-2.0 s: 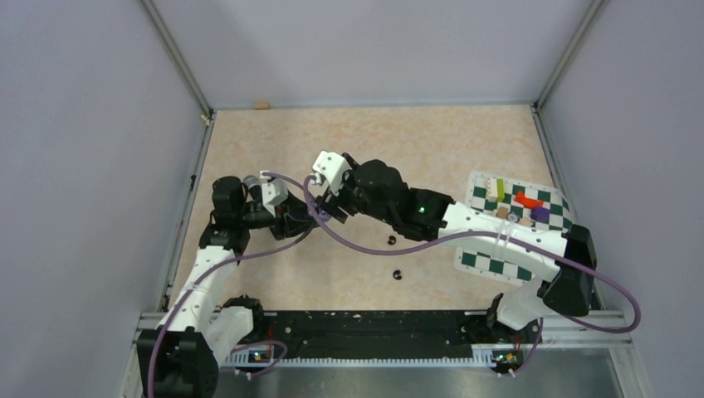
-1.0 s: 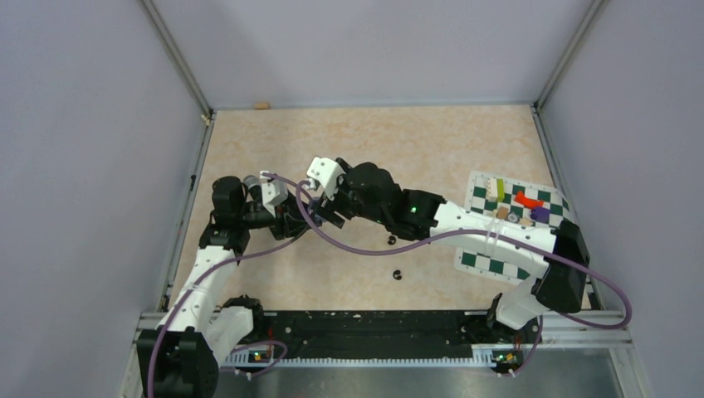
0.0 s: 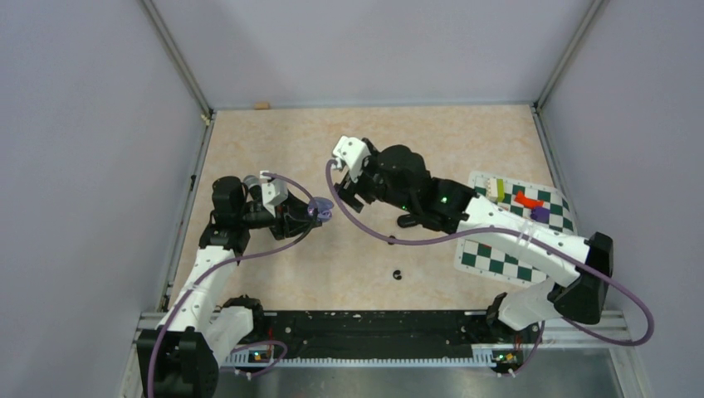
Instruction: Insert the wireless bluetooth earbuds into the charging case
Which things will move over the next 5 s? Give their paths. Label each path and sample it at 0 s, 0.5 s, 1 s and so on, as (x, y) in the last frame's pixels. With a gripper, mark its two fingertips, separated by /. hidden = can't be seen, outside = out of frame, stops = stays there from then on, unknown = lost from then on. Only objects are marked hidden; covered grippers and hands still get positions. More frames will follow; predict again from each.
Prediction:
lavender charging case: (321, 210) (323, 211) (323, 213) (322, 214) (329, 214) (337, 200) (341, 186) stops
robot's left gripper: (320, 212)/(322, 222) (321, 213)/(322, 223) (322, 216)/(323, 226) (322, 217)/(323, 227) (322, 214)/(323, 223) (335, 197)/(338, 205) (340, 191)/(345, 191) (338, 187)/(344, 186) (336, 192)/(345, 190) (331, 188)/(350, 184) (317, 167)/(339, 169)
robot's right gripper: (337, 189)/(353, 162) (346, 176)/(365, 152) (339, 185)/(357, 162) (331, 205)/(344, 180) (336, 203)/(348, 175) (399, 169)/(425, 145) (416, 176)/(443, 153) (415, 177)/(441, 154) stops

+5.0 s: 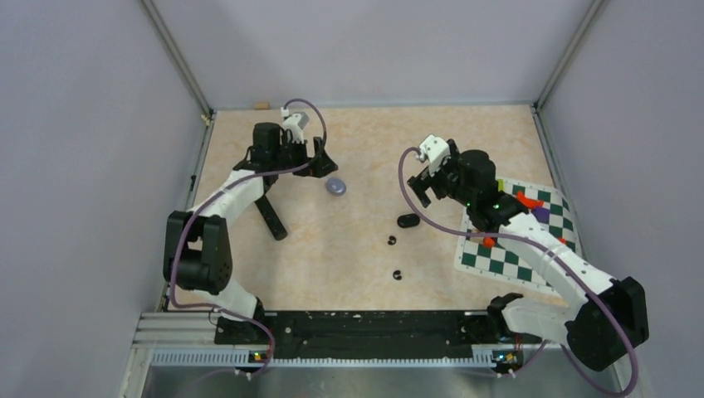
robot's left gripper: (315, 164)/(337, 167) (297, 161)/(321, 178) (304, 172)/(326, 190) stops
robot's right gripper: (412, 184)/(436, 160) (413, 210)/(431, 185) (415, 209)/(434, 186) (410, 230)/(422, 203) (418, 222)/(432, 195) (417, 203)/(439, 181) (411, 194)/(434, 180) (395, 222)/(413, 209) (394, 226)/(411, 212) (397, 226)/(410, 215) (400, 225)/(408, 217)

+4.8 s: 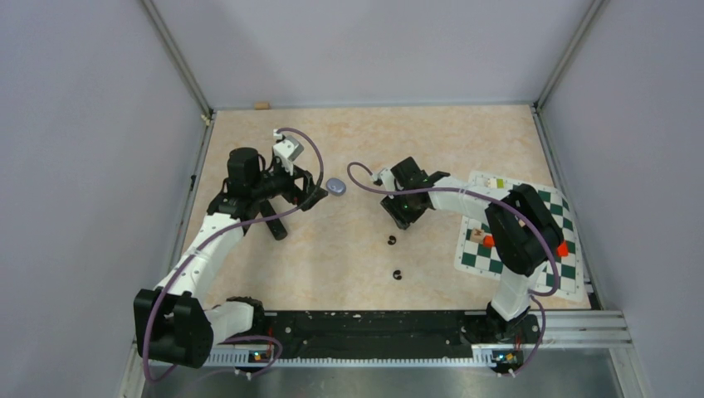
black charging case: (401, 219) (402, 204) (393, 187) (381, 169) (374, 172) (369, 174) (367, 176) (375, 190) (382, 204) (381, 210) (380, 212)
robot's left gripper: (306, 174)/(327, 191) (306, 172)/(326, 190) (313, 123)/(335, 147) (358, 154)/(371, 170) (372, 168)/(382, 180) (378, 174)/(383, 181) (381, 177)/(384, 181) (381, 189)/(382, 194) (382, 201)/(381, 208) (383, 209)/(382, 216) (382, 209)/(382, 216)
robot's right gripper: (400, 226)/(408, 217) (399, 214)/(406, 205) (396, 156)/(404, 143) (386, 180)/(393, 167) (383, 180)/(389, 167) (379, 185)/(384, 172) (375, 195)/(388, 165) (395, 190)/(405, 155) (389, 215)/(389, 196) (387, 215)/(386, 201) (386, 216)/(385, 204)

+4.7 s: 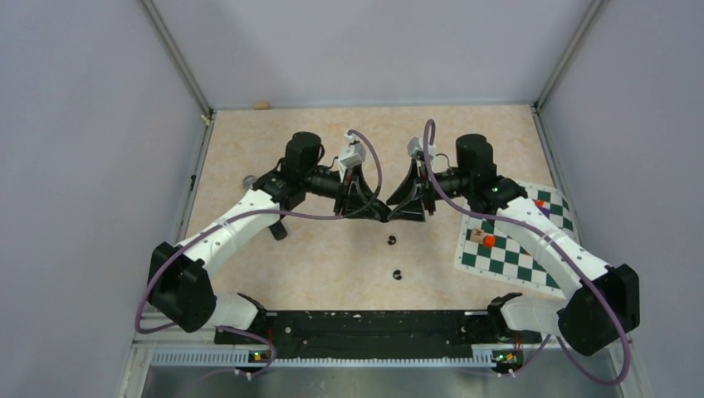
black charging case: (381, 212) (380, 211) (380, 210) (380, 206) (381, 201) (381, 201) (381, 200) (381, 201) (380, 203) (380, 203) (360, 195)
robot's left gripper: (382, 209)/(382, 216) (382, 209)/(382, 216) (383, 203)/(381, 222) (383, 202)/(381, 222) (384, 202)/(382, 218) (384, 201)/(383, 211) (384, 201)/(384, 207) (384, 202)/(383, 209) (382, 203)/(382, 209) (383, 207)/(382, 214) (359, 191)/(359, 199)
robot's right gripper: (387, 215)/(386, 203) (385, 217)/(384, 206) (385, 214)/(384, 208) (386, 209)/(386, 203) (385, 205)/(385, 200) (385, 204)/(385, 199) (385, 205)/(385, 196) (387, 206)/(387, 190) (389, 200)/(393, 183) (397, 187)/(406, 167) (395, 189)/(405, 170)

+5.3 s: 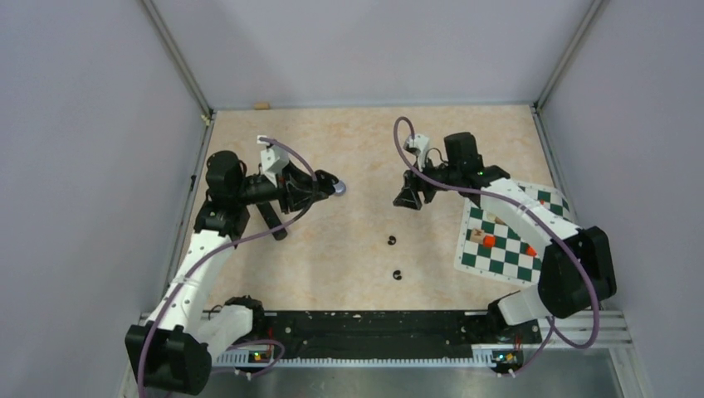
robot's right gripper: (394, 202)/(402, 190) (399, 224)/(402, 221) (395, 240)/(398, 239) (390, 238)/(393, 236) (387, 237)/(390, 234) (394, 231)/(397, 230) (395, 239)/(397, 239) (392, 243)/(394, 242) (388, 244)/(391, 244) (389, 232)/(394, 227) (392, 261)/(393, 250)

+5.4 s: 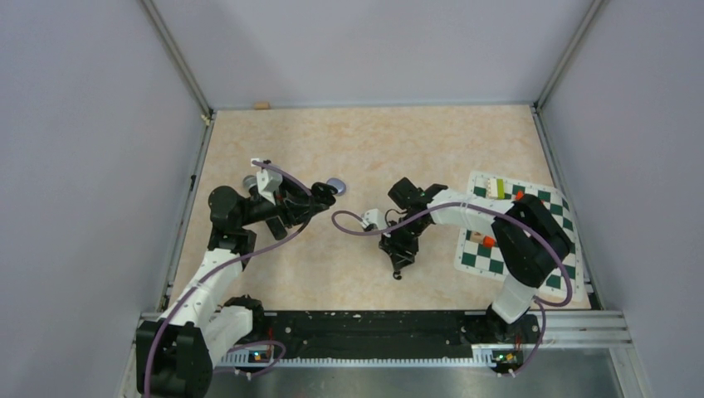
black earbud: (397, 275) (397, 275) (397, 275) (397, 275) (397, 275) (397, 274) (396, 274) (400, 246) (406, 218) (408, 221) (408, 224)
robot's right gripper: (395, 269)/(395, 259) (394, 275)/(394, 265) (396, 276)/(395, 265) (397, 273)/(395, 264) (399, 271)/(399, 268) (397, 272)/(396, 267) (396, 271)/(396, 269) (404, 240)/(404, 239) (410, 215)/(411, 214) (408, 223)/(414, 215) (407, 227)/(412, 220)

